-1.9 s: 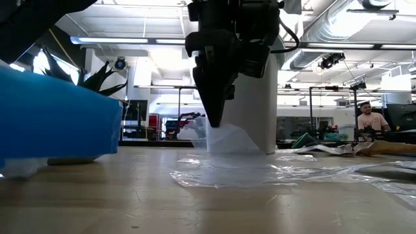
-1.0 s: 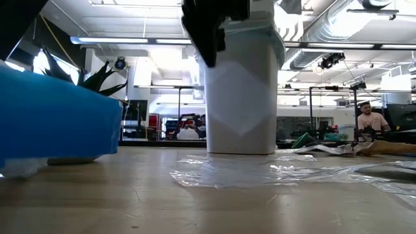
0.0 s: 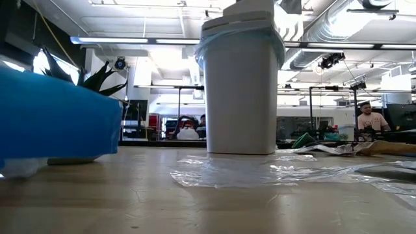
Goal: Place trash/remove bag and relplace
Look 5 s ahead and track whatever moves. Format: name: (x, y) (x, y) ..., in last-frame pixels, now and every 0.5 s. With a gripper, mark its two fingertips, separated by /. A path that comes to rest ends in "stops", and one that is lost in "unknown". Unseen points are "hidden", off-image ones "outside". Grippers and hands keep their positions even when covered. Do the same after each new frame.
clear plastic sheet: (224, 165) (224, 165) (224, 165) (224, 165) (224, 165) (223, 166) (220, 167) (218, 167) (218, 164) (234, 71) (242, 11)
robot's left gripper: outside (223, 24)/(223, 24) (225, 21)/(227, 18) outside (211, 9)/outside (204, 84)/(201, 78) (211, 123)/(207, 121) (207, 160)/(204, 161) (200, 167)/(200, 167) (229, 77)/(229, 77) outside

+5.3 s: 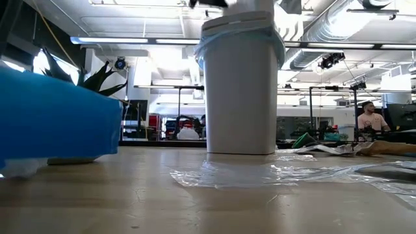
small clear plastic wrapper: (292, 157) (292, 157) (292, 157) (292, 157) (292, 157) (292, 157) (292, 155) (289, 135) (251, 9) hidden hidden
robot's left gripper: (226, 5)/(226, 5) (227, 35)/(228, 34) outside outside outside outside outside outside outside outside outside
robot's right gripper: outside outside outside (322, 103)/(339, 105) (278, 133)/(292, 135) (289, 163)/(303, 165) (305, 167)/(308, 167) (297, 136)/(297, 136) (247, 15)/(247, 15) outside (252, 23)/(253, 23)

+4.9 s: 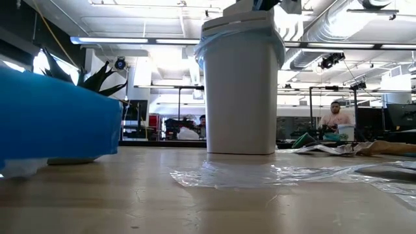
clear plastic bag: (231, 176) (231, 176) (231, 176) (231, 176) (231, 176) (231, 176) (231, 177) (230, 159) (229, 113) (228, 66) (234, 13)
clear plastic bag: (250, 173) (250, 173) (250, 173) (250, 173) (250, 173) (250, 173) (250, 173) (246, 173) (234, 172) (222, 172) (220, 172)
robot's left gripper: outside outside outside outside (184, 100)/(173, 88) (209, 138)/(197, 133) (232, 146)/(223, 141) (220, 181)/(216, 182) (212, 151)/(212, 151) (208, 77)/(208, 77) (208, 8)/(208, 8)
robot's right gripper: (253, 19)/(253, 20) (247, 28)/(253, 29) outside outside outside outside outside outside outside outside outside

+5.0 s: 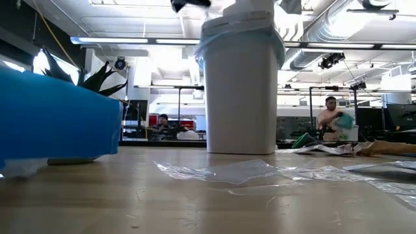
clear plastic bag: (234, 13) (239, 4) hidden hidden hidden hidden hidden hidden hidden hidden hidden
clear plastic bag: (220, 172) (220, 172) (220, 172) (220, 172) (220, 172) (220, 172) (221, 170) (219, 169) (224, 125) hidden hidden
crinkled clear plastic film: (318, 174) (318, 174) (318, 174) (318, 174) (318, 174) (318, 174) (318, 175) (310, 177) stops
robot's left gripper: (208, 8)/(208, 8) (225, 8)/(225, 8) (224, 34)/(225, 32) outside outside outside outside outside outside outside (176, 16)/(175, 7)
robot's right gripper: outside outside outside outside (377, 96)/(386, 106) (251, 84)/(263, 96) (252, 200)/(264, 193) (241, 181)/(241, 181) (260, 138)/(260, 138) (226, 26)/(226, 26) outside

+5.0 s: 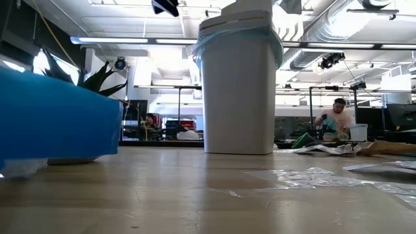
crinkled clear plastic film: (308, 177) (308, 177) (308, 177) (308, 177) (308, 177) (308, 177) (308, 177) (309, 177) (311, 177) (289, 168) (266, 57)
robot's left gripper: (176, 16)/(175, 7) (192, 25)/(189, 16) (193, 24)/(189, 15) (198, 10)/outside (189, 56)/(183, 43) (237, 37)/(227, 20) (264, 94)/(257, 84) (302, 115)/(298, 99) (302, 180)/(299, 187) (273, 187)/(272, 187) (264, 57)/(264, 57)
robot's right gripper: outside (256, 21)/(256, 21) (244, 29)/(249, 31) (244, 19)/(255, 26) outside outside outside outside outside outside outside

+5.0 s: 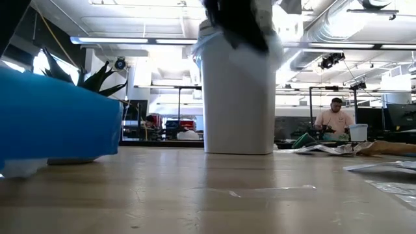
robot's left gripper: (264, 57)/(264, 57) outside (228, 12)/(228, 11) (229, 24)/(231, 20) (228, 22)/(230, 15) (223, 15)/(225, 8) outside outside outside outside outside

